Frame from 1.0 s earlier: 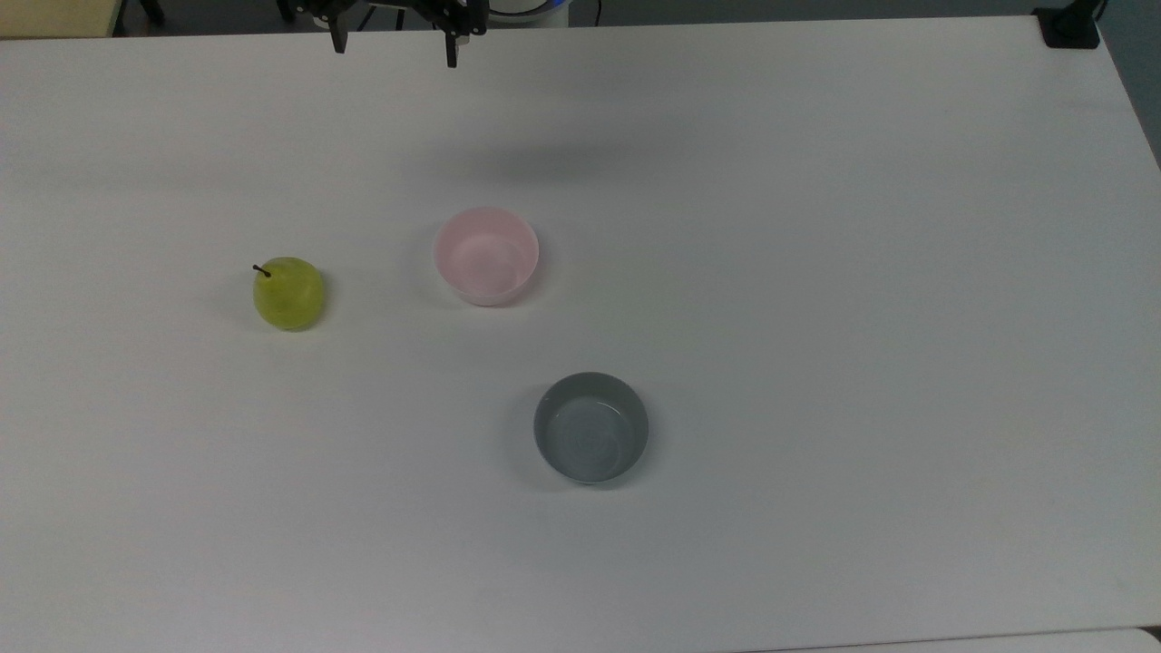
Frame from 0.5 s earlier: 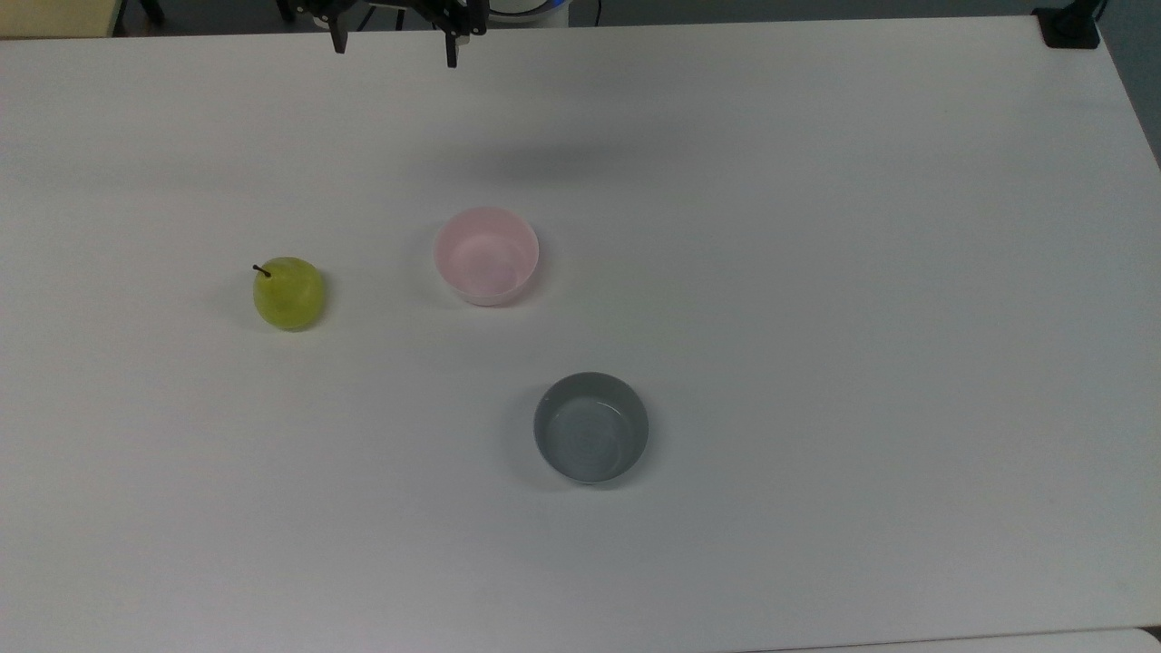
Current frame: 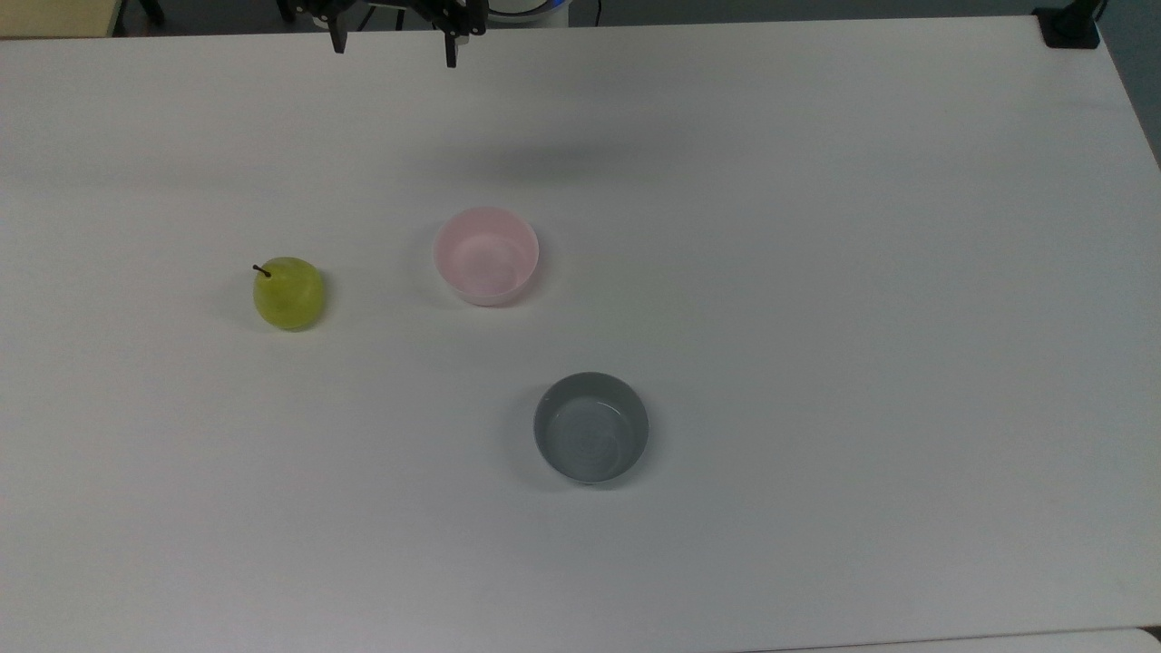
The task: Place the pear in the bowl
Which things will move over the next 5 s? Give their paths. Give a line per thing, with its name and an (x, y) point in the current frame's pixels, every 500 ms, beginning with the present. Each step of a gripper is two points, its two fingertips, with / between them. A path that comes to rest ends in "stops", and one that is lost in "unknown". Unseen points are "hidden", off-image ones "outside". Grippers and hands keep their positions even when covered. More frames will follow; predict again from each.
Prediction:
green pear: (290, 294) (290, 294) (290, 294) (290, 294) (290, 294) (290, 294) (290, 294) (290, 294) (289, 295) (274, 278) (251, 213)
gripper: (348, 47)/(449, 60) (349, 51)/(450, 64) (328, 77)/(429, 87) (273, 112)/(371, 117) (242, 178)/(334, 181) (255, 244)/(340, 245) (253, 279)/(337, 281) (247, 295)/(327, 298) (257, 299)/(321, 301) (242, 295)/(308, 299) (205, 214)/(280, 221)

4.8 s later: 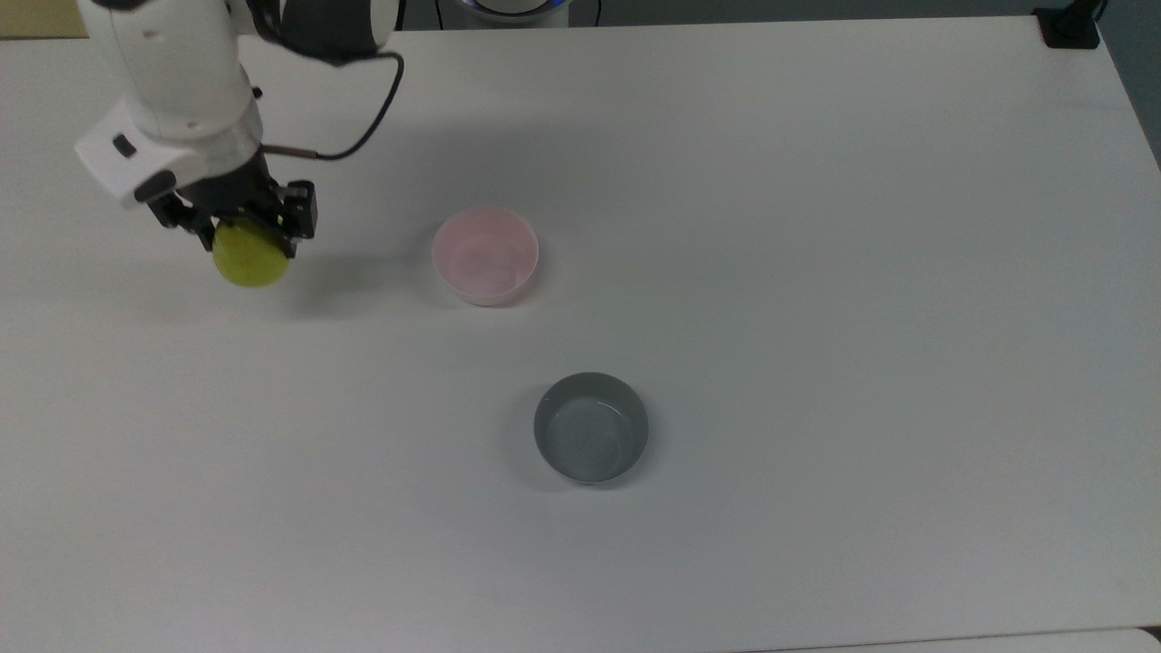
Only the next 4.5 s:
green pear: (252, 247) (249, 148) (348, 150) (448, 137) (475, 175) (481, 214) (485, 238) (485, 249) stops
gripper: (216, 249)/(287, 255) (212, 145)/(291, 153) (306, 150)/(386, 150) (420, 137)/(497, 132) (440, 177)/(509, 170) (450, 220)/(513, 213) (455, 248)/(516, 241) (455, 255)/(515, 249) (448, 255)/(521, 249) (438, 251)/(519, 250)

